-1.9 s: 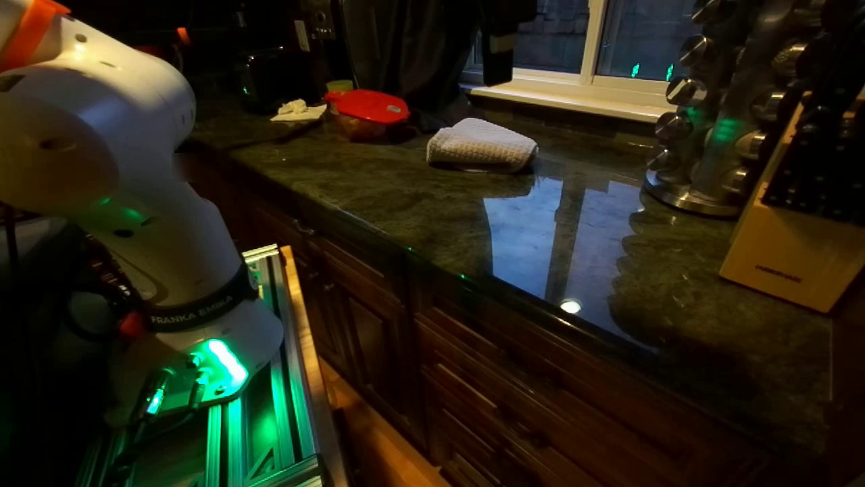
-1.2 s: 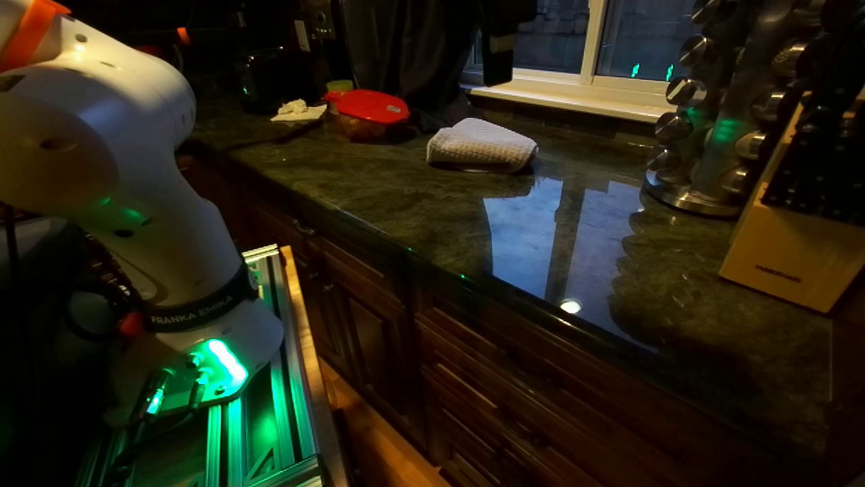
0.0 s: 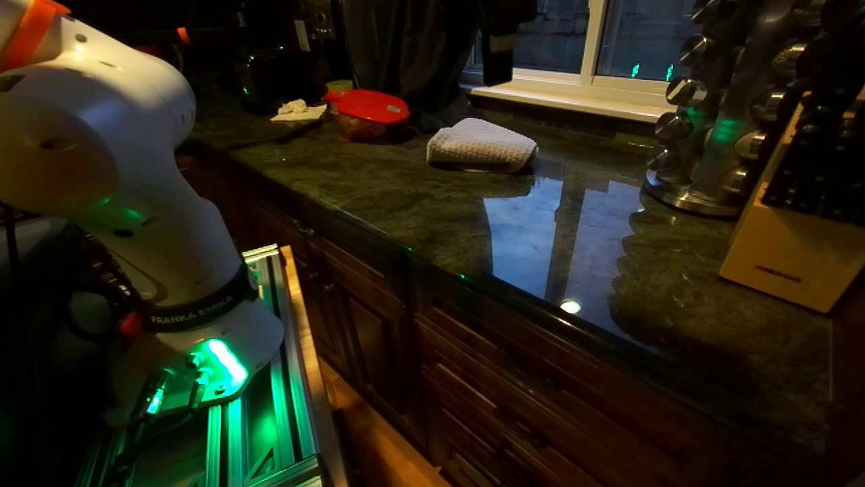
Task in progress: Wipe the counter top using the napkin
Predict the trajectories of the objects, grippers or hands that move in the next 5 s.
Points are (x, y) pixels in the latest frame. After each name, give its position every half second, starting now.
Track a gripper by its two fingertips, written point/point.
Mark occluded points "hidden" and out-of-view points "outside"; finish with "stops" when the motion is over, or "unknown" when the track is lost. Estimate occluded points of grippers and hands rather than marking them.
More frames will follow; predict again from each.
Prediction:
white textured napkin: (481, 145) (481, 145) (481, 145) (481, 145) (481, 145) (481, 146) (481, 152) (482, 163) (482, 174) (508, 198) (537, 224)
gripper: (499, 84)/(462, 54) (462, 92)/(423, 75) (427, 108)/(390, 97) (441, 105)/(406, 100) (466, 112)/(433, 105) (483, 130)/(452, 123) (476, 159)/(456, 154) (464, 157)/(461, 156) (464, 177)/(461, 176) (496, 220)/(493, 218) (511, 240)/(509, 237)

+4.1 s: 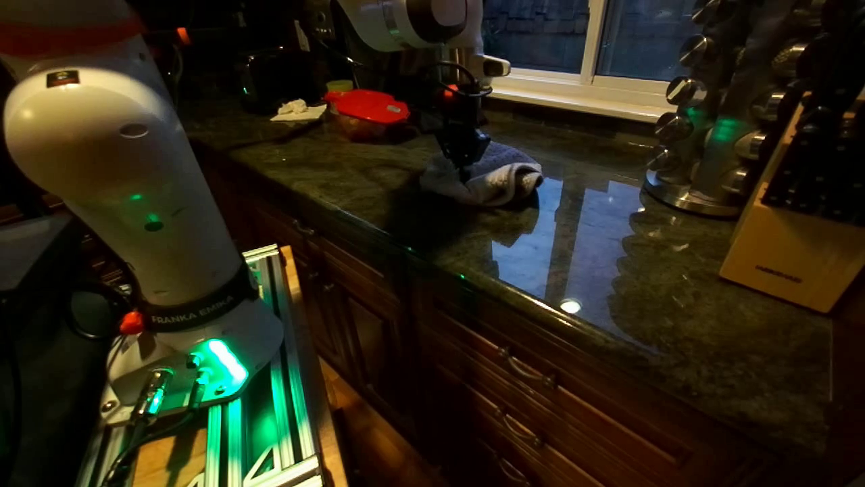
white textured napkin: (482, 176) (512, 202) (541, 228) (579, 232) (603, 217) (578, 203) (577, 232) (617, 229) (598, 214) (591, 227) (617, 240)
gripper: (466, 182)/(463, 181) (502, 227)/(500, 224) (511, 240)/(508, 237) (547, 236)/(544, 234) (581, 226)/(578, 223) (548, 210)/(544, 207) (540, 240)/(537, 238) (594, 241)/(590, 239) (576, 221)/(572, 219) (559, 241)/(555, 239) (590, 257)/(585, 255)

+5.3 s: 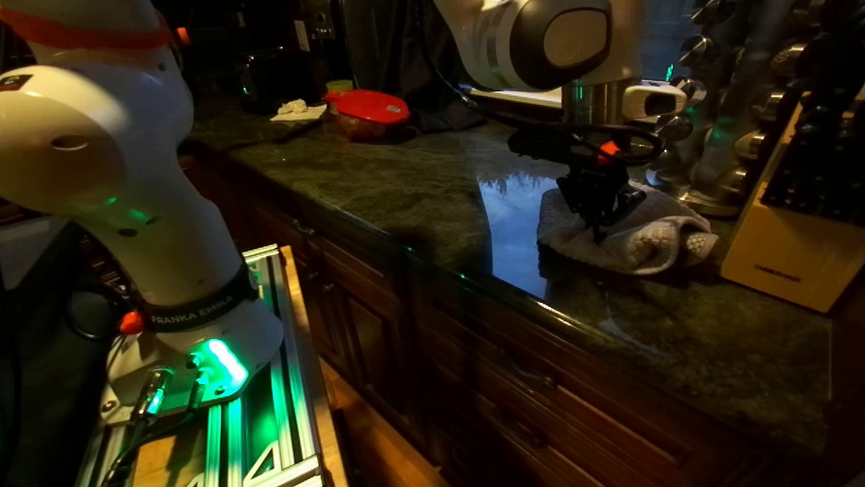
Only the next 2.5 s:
white textured napkin: (626, 227) (572, 206) (518, 185) (441, 170) (383, 162) (379, 156)
gripper: (597, 243)/(593, 241) (567, 233)/(563, 231) (511, 200)/(507, 199) (429, 181)/(425, 179) (375, 174)/(371, 172) (379, 161)/(358, 154)

